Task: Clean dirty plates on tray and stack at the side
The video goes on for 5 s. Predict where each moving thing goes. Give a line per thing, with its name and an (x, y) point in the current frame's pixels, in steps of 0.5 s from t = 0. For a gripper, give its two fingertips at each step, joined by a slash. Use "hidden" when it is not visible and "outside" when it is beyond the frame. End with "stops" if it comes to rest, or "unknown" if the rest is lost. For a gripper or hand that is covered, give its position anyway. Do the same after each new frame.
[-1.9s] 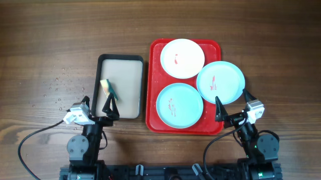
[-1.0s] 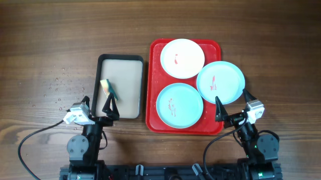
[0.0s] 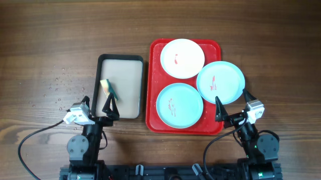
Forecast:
robot's left gripper: (89, 96)/(111, 94) (89, 96)/(111, 93) (89, 96)/(111, 94) (89, 96)/(111, 93) (89, 96)/(111, 94) (89, 96)/(111, 94) (89, 96)/(111, 94) (89, 96)/(111, 94) (89, 95)/(111, 93) (100, 91)/(120, 97) (100, 95)/(122, 85)
robot's right gripper: (217, 97)/(243, 90) (217, 97)/(243, 90) (217, 97)/(243, 90) (217, 97)/(243, 90) (217, 97)/(243, 90) (217, 97)/(243, 90) (217, 97)/(243, 90) (217, 97)/(243, 90) (217, 97)/(243, 90) (217, 105)/(244, 87) (203, 87)/(221, 87)

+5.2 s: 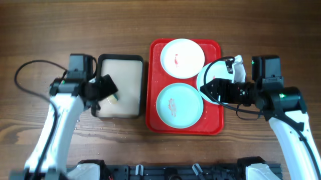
green and yellow sponge: (109, 93) (111, 94) (112, 95) (115, 94) (120, 97) (121, 102) (121, 102) (121, 100) (133, 93) (155, 90) (162, 99)
robot's left gripper: (95, 99)/(113, 87) (105, 98)/(105, 98) (104, 93)/(110, 90) (116, 91)/(119, 89) (126, 98)/(126, 98) (110, 96)/(124, 90) (109, 94)/(125, 88) (121, 103)/(122, 102) (131, 85)/(131, 85) (162, 89)/(163, 89) (168, 101)/(168, 101)
robot's right gripper: (202, 89)/(214, 90) (202, 89)/(214, 90) (202, 89)/(214, 90) (202, 89)/(214, 90) (202, 89)/(214, 90) (202, 89)/(214, 90) (202, 89)/(214, 90) (205, 93)/(218, 95) (198, 106)/(208, 107) (200, 103)/(200, 104) (199, 103)/(199, 103)

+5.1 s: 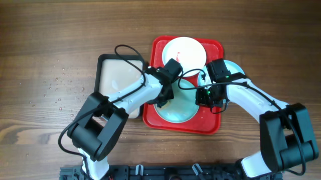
green and yellow sponge: (164, 100) (163, 101) (156, 100) (129, 97) (117, 101) (118, 103) stops
light green plate: (177, 101) (177, 101) (176, 101) (177, 100) (180, 91) (183, 86) (179, 83) (181, 81) (192, 78) (228, 73) (279, 81)
robot's left gripper: (160, 99)/(160, 99) (186, 102)/(186, 102) (156, 102)/(156, 102) (120, 91)/(120, 91) (112, 98)/(119, 95) (110, 96)/(133, 86) stops
robot's right gripper: (198, 103)/(199, 103) (199, 104)/(199, 104) (197, 105)/(197, 105) (197, 101)/(197, 101) (207, 90)/(207, 90) (209, 87)/(210, 87) (195, 84)/(195, 84) (195, 84)/(195, 84) (208, 80)/(209, 80) (265, 77)/(265, 77) (291, 102)/(291, 103)

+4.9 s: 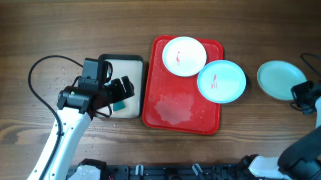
green and yellow sponge: (118, 103) (118, 103) (118, 103) (118, 103) (118, 103) (119, 102) (120, 101) (119, 103) (121, 100) (137, 84) (172, 93)
light green plate: (281, 80) (271, 86) stops
light blue plate: (222, 82) (222, 82) (222, 82) (199, 92) (184, 100) stops
robot's left gripper: (110, 96)/(133, 87) (110, 96)/(133, 87) (110, 96)/(133, 87) (110, 96)/(133, 87) (110, 94)/(133, 84) (122, 106)/(122, 105) (114, 92)/(123, 88) (110, 92)/(125, 87) (120, 104)/(120, 104) (143, 79)/(143, 79) (183, 100)/(183, 100)
robot's right gripper: (297, 98)/(297, 99) (273, 80)/(280, 88) (243, 78)/(248, 80) (229, 91)/(229, 91) (205, 92)/(210, 92) (206, 85)/(211, 85) (206, 85)/(211, 85) (206, 86)/(211, 86) (206, 85)/(211, 86) (206, 91)/(210, 91) (203, 98)/(203, 98)

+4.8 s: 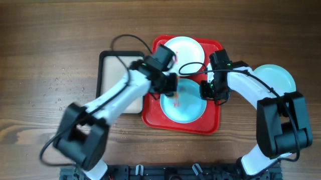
green and yellow sponge: (172, 89) (173, 100) (188, 95) (166, 96) (172, 101) (164, 102) (145, 101) (126, 99) (122, 98) stops
light blue plate: (183, 100) (181, 98) (182, 96) (180, 97) (180, 99) (181, 96) (181, 90) (181, 84) (183, 85) (191, 79) (188, 78)
robot's left gripper: (173, 89)/(174, 89) (170, 97)/(170, 97) (191, 96)/(191, 95) (161, 95)/(161, 95) (191, 99)/(192, 99) (158, 98)/(158, 98) (113, 94)/(122, 90) (109, 90)/(132, 80) stops
robot's right gripper: (203, 98)/(205, 98) (202, 98)/(203, 98) (203, 98)/(203, 98) (201, 98)/(201, 98) (203, 99)/(204, 99) (201, 100)/(202, 100) (202, 97)/(202, 97) (206, 84)/(206, 84) (201, 84)/(201, 84) (205, 79)/(205, 79) (202, 78)/(202, 78)

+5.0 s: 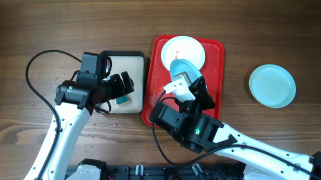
green and yellow sponge: (122, 98) (122, 98) (122, 98) (122, 98) (122, 98) (122, 98) (121, 98) (121, 99) (123, 100) (123, 102) (125, 93)
light blue plate: (188, 78) (198, 81) (237, 84) (273, 85) stops
white plate: (183, 55) (183, 55) (183, 55) (183, 56) (181, 58) (180, 67) (178, 82) (177, 94) stops
robot's left gripper: (109, 93)/(132, 83) (109, 93)/(132, 83) (109, 93)/(132, 83) (109, 93)/(132, 83) (109, 93)/(132, 83) (109, 93)/(132, 83) (107, 97)/(129, 85) (124, 101)/(124, 101) (115, 94)/(121, 90) (111, 96)/(124, 91) (121, 91)/(121, 91)
robot's right gripper: (202, 78)/(202, 78) (200, 82)/(200, 82) (298, 88)/(298, 88) (262, 60)/(267, 65) (202, 54)/(212, 54) (208, 81)/(208, 81) (198, 89)/(205, 89) (201, 81)/(211, 80) (201, 81)/(211, 81) (201, 81)/(212, 81) (200, 85)/(210, 85)

